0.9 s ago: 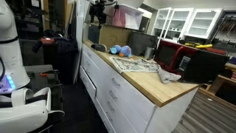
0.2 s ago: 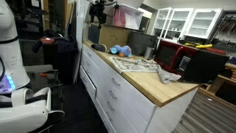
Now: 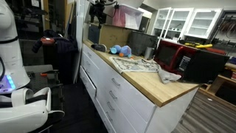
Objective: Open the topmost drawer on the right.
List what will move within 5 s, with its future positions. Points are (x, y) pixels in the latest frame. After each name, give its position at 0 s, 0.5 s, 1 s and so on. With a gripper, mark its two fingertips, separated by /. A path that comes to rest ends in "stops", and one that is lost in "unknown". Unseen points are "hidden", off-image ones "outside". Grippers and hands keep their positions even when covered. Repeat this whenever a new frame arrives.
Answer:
gripper: (100, 28)/(92, 23) (100, 28)/(92, 23) (100, 28)/(92, 23) (100, 29)/(92, 24) (106, 38)/(99, 33) (109, 51)/(105, 46) (106, 66)/(106, 61) (105, 75)/(108, 70) (105, 81)/(109, 77) (104, 83)/(109, 78) (104, 89)/(112, 85)

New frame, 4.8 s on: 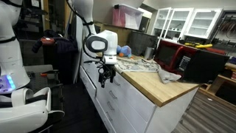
gripper: (104, 87)/(111, 82) (104, 91)/(112, 86) (105, 90)/(113, 84) (105, 89)/(113, 84) (105, 89)/(113, 83) (107, 87)/(115, 81) (108, 88)/(116, 82) (111, 88)/(119, 82) (109, 90)/(116, 84) stops

